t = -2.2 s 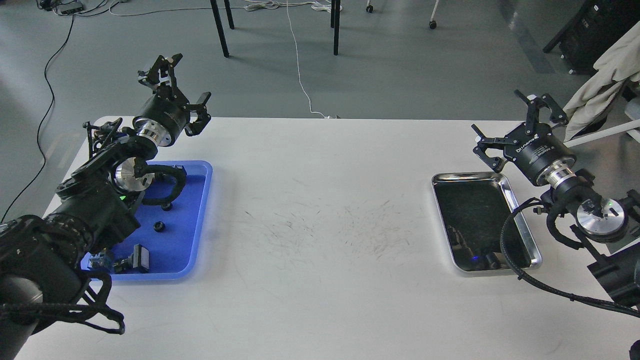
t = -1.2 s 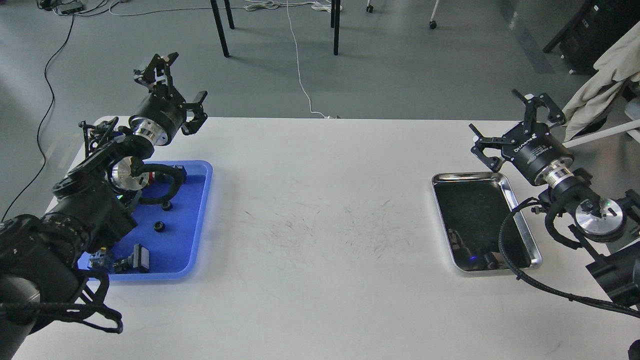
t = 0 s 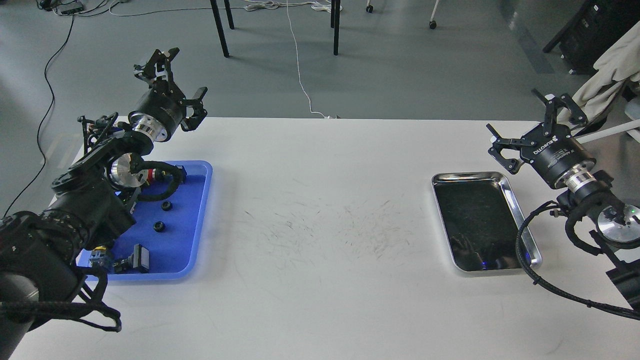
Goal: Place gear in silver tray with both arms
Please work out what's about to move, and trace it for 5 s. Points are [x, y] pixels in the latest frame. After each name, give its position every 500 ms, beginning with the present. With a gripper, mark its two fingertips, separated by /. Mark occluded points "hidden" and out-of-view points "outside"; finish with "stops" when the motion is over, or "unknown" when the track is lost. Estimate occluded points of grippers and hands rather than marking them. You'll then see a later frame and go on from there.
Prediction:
robot's left gripper: [174, 53]/[202, 88] [153, 66]/[175, 103] [129, 58]/[130, 95] [205, 146]/[175, 144] [187, 197]/[157, 183] [185, 208]/[158, 196] [181, 209]/[160, 199] [174, 211]/[167, 207] [169, 210]/[167, 209] [188, 129]/[186, 127] [331, 178]/[329, 176]
robot's right gripper: [532, 91]/[491, 123] [522, 80]/[481, 115] [528, 69]/[486, 105] [530, 69]/[487, 105] [527, 72]/[485, 108] [528, 74]/[486, 109] [527, 74]/[485, 109] [526, 74]/[485, 109] [525, 74]/[483, 109] [527, 72]/[485, 108] [535, 71]/[493, 108]

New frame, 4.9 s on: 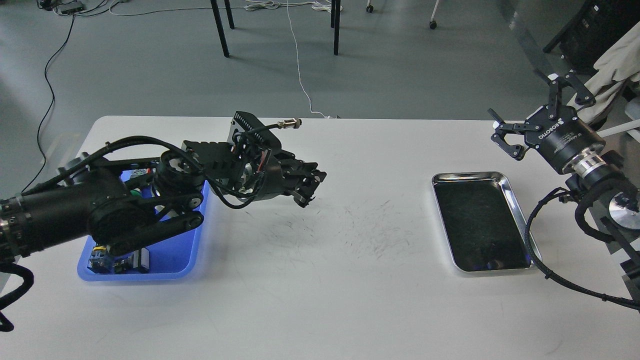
robot's left gripper: [312, 169]/[310, 167] [401, 224]/[399, 222] [381, 221]/[379, 219] [384, 239]/[376, 232] [396, 240]/[364, 220] [331, 102]/[300, 113] [180, 85]/[173, 120] [166, 95]/[159, 128] stops
robot's right gripper: [535, 71]/[492, 108] [536, 73]/[494, 109] [536, 74]/[494, 109] [536, 75]/[494, 110] [532, 77]/[491, 113] [493, 72]/[462, 114] [393, 147]/[418, 173] [354, 226]/[391, 222] [347, 250]/[381, 240] [352, 242]/[383, 231] [354, 246]/[383, 236]

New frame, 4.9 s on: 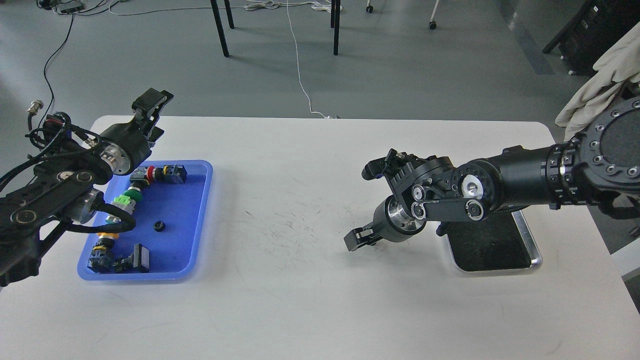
robot's left gripper: [165, 94]/[159, 128] [166, 95]/[160, 129] [169, 96]/[162, 129] [169, 97]/[162, 130] [170, 96]/[164, 130] [180, 98]/[173, 131] [180, 99]/[173, 132] [180, 98]/[173, 131] [180, 97]/[173, 130] [176, 94]/[169, 127] [147, 68]/[135, 101]
robot's right gripper: [352, 244]/[382, 234] [360, 249]/[385, 239] [364, 245]/[381, 239] [377, 241]/[377, 240] [381, 201]/[382, 201] [501, 186]/[502, 186] [495, 208]/[496, 208] [478, 207]/[480, 207] [456, 204]/[491, 202] [453, 57]/[478, 84] [533, 23]/[496, 69]

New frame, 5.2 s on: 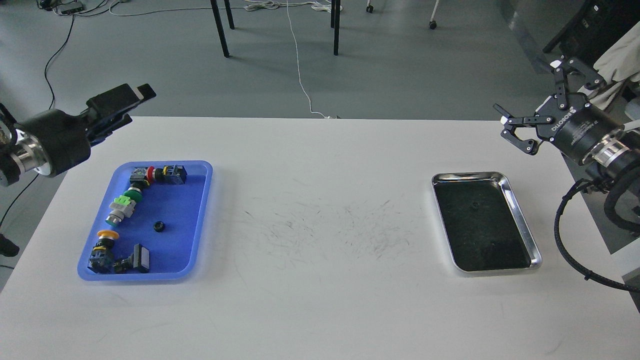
robot's left gripper: [150, 103]/[126, 123] [167, 213]/[134, 197] [170, 235]/[141, 217] [169, 232]/[146, 219] [169, 232]/[153, 223] [166, 233]/[157, 228] [160, 231]/[158, 230] [170, 201]/[169, 200] [250, 134]/[249, 133] [386, 167]/[385, 166] [415, 175]/[413, 174]
robot's right gripper: [535, 68]/[497, 109] [511, 115]/[477, 150] [512, 120]/[479, 155] [513, 122]/[479, 157] [513, 122]/[479, 157] [512, 122]/[479, 157] [512, 122]/[479, 158] [513, 119]/[479, 155] [516, 114]/[482, 150] [524, 107]/[489, 144] [529, 99]/[493, 138]

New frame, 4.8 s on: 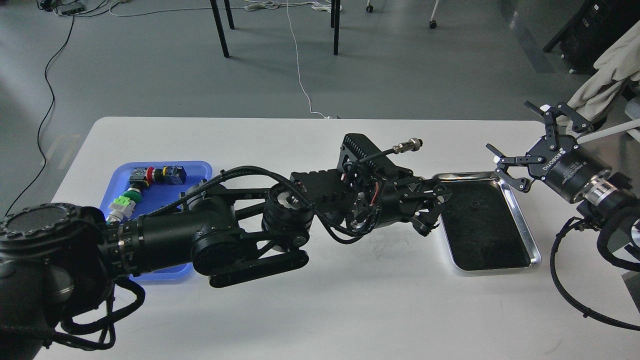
robot's left gripper: [443, 190]/[442, 189] [404, 179]/[402, 178] [384, 232]/[383, 230] [381, 243]/[378, 241] [388, 255]/[364, 237] [399, 190]/[364, 179] [294, 52]/[280, 85] [170, 42]/[183, 85] [150, 39]/[165, 82] [142, 34]/[158, 77] [142, 34]/[158, 77]
robot's right gripper: [526, 102]/[490, 141] [530, 101]/[494, 139] [529, 103]/[493, 141] [527, 106]/[491, 144] [525, 107]/[490, 145] [523, 102]/[488, 141] [500, 87]/[481, 135] [421, 132]/[445, 160] [370, 225]/[407, 219] [357, 251]/[391, 237] [370, 248]/[401, 235]

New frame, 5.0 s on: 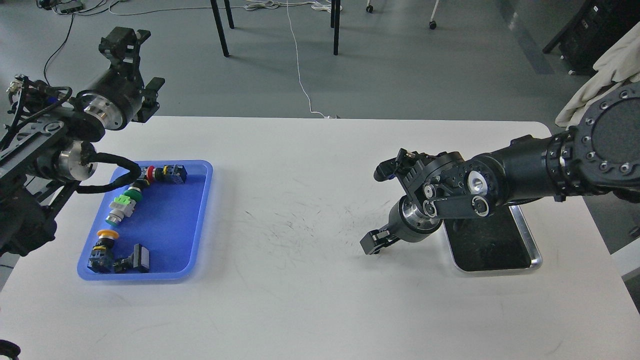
robot's left gripper: [142, 34]/[158, 77] [135, 33]/[151, 77] [130, 32]/[146, 75] [130, 32]/[146, 76] [130, 34]/[146, 77] [130, 33]/[146, 76] [132, 35]/[148, 78] [139, 38]/[154, 80] stops
robot's right gripper: [370, 249]/[401, 236] [362, 249]/[393, 240] [361, 247]/[393, 240] [364, 251]/[389, 246] [374, 252]/[385, 249] [381, 247]/[382, 247] [374, 220]/[375, 220] [510, 211]/[511, 211] [493, 225]/[493, 225] [488, 232]/[493, 232] [476, 231]/[508, 229]

